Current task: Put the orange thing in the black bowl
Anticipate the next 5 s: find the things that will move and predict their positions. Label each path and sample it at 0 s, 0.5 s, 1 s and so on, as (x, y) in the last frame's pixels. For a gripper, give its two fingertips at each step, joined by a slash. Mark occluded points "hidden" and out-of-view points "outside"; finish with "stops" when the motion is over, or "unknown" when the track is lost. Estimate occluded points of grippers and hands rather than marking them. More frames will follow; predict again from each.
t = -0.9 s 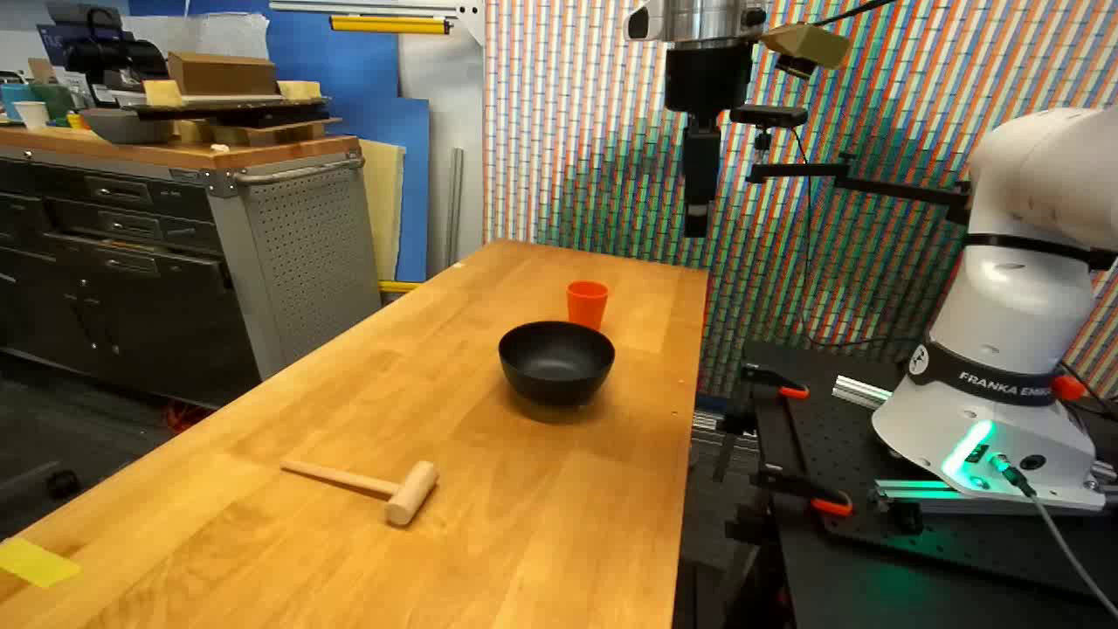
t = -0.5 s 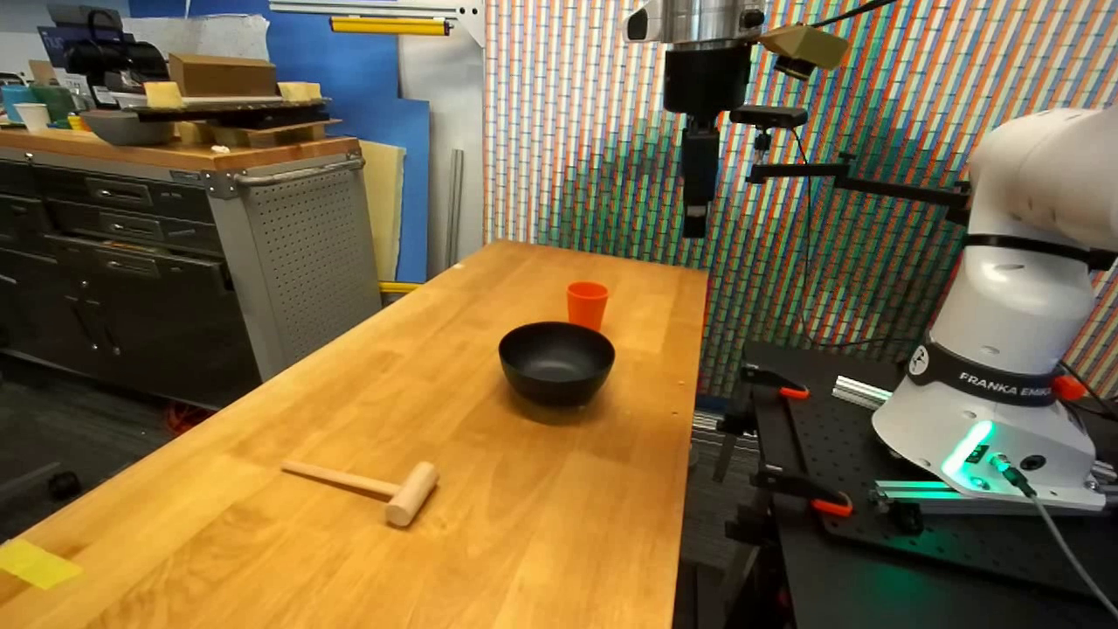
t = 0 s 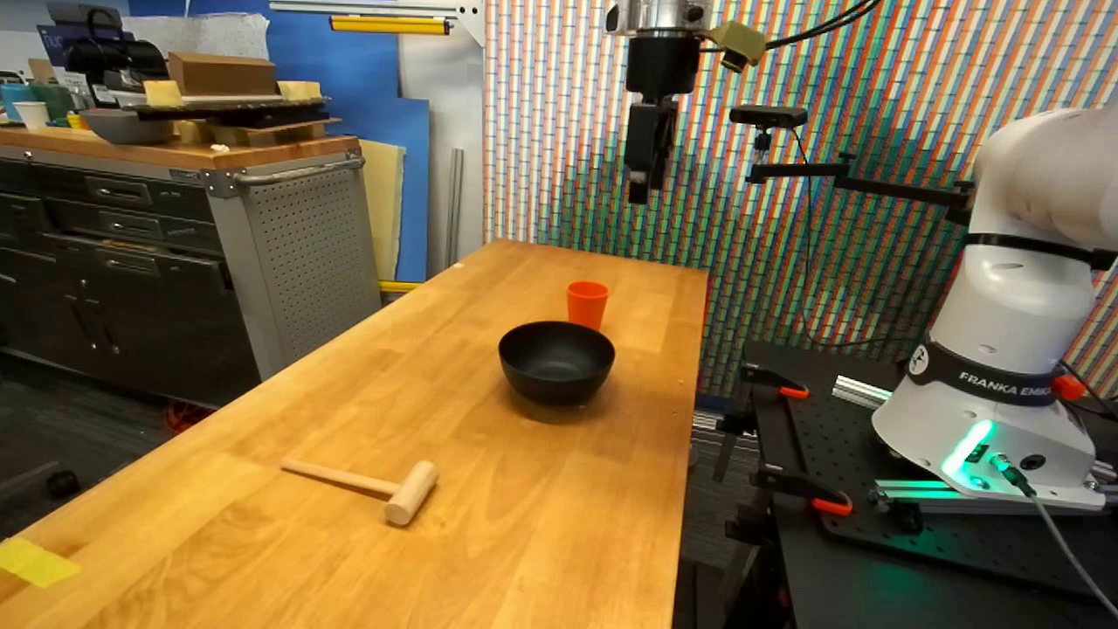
orange plastic cup: (587, 306) (587, 306) (587, 306) (587, 306) (589, 305) (596, 301) (594, 279) (586, 275) (579, 322) (563, 347) (557, 352)
gripper: (652, 188)/(636, 203) (618, 227)/(592, 236) (588, 270)/(558, 279) (582, 283)/(556, 298) (584, 290)/(567, 300) (583, 301)/(581, 302) (583, 271)/(581, 271) (564, 249)/(562, 249) (569, 315)/(567, 316) (547, 346)/(546, 347) (559, 330)/(541, 343)

